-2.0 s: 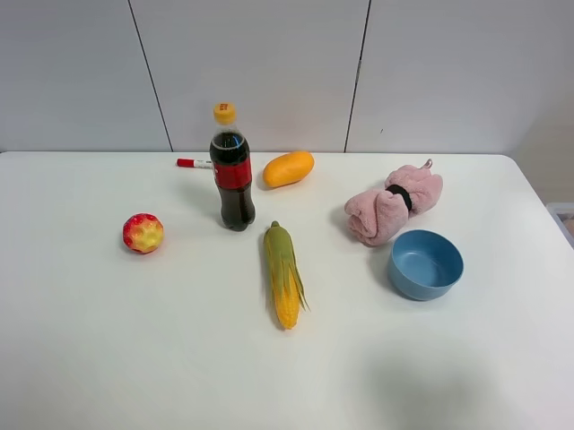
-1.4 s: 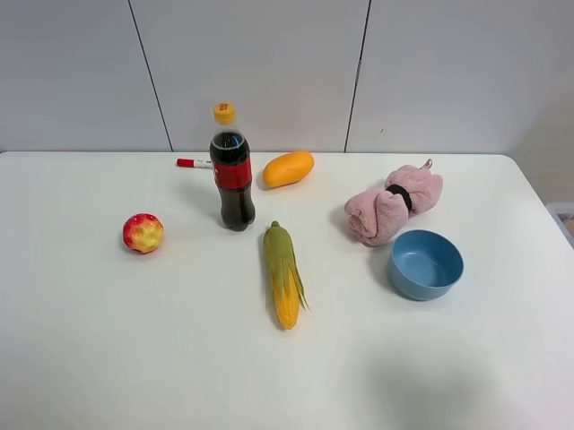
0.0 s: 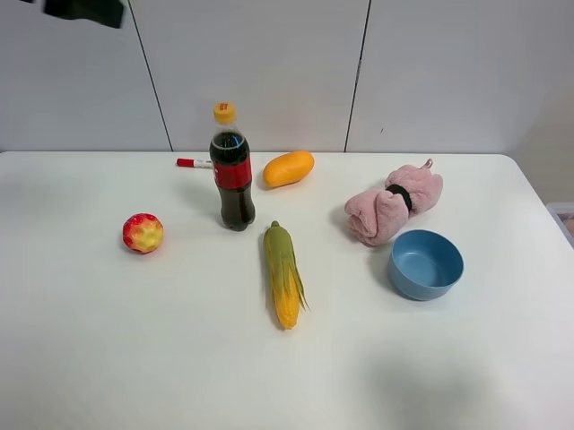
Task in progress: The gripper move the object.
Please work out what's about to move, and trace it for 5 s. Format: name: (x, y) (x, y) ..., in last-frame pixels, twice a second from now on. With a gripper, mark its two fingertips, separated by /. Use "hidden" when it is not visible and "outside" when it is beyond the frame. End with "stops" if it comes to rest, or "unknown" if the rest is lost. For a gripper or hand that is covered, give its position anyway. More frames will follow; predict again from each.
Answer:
pink rolled towel with black band: (394, 203) (394, 203) (394, 203) (394, 203) (394, 203) (394, 203) (394, 203) (395, 204) (395, 205) (399, 196) (412, 150)
black robot gripper: (115, 2)/(120, 21) (237, 35)/(238, 62) (359, 68)/(356, 102) (403, 115)/(394, 147) (422, 166)/(407, 193) (429, 168)/(417, 195) (423, 182)/(411, 211) (413, 194)/(405, 223) (407, 203)/(395, 231) (406, 193)/(406, 216) (413, 146)/(416, 171)

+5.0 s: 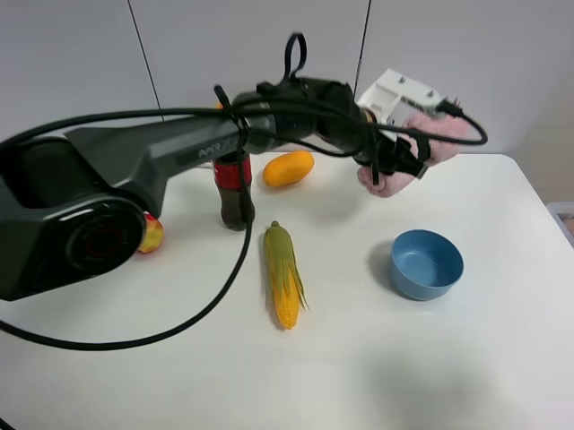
pink rolled towel with black band: (413, 151) (396, 129) (335, 128) (245, 192) (188, 242) (183, 271) (184, 288) (186, 286) stops
black robot gripper: (413, 149)/(419, 174) (404, 116)/(382, 140) (351, 115)/(321, 139) (245, 195)/(227, 224) (177, 263)/(165, 298) (171, 301)/(157, 341) (172, 298)/(165, 337) (171, 258)/(171, 297) (169, 219)/(177, 257) (169, 193)/(180, 231) outside

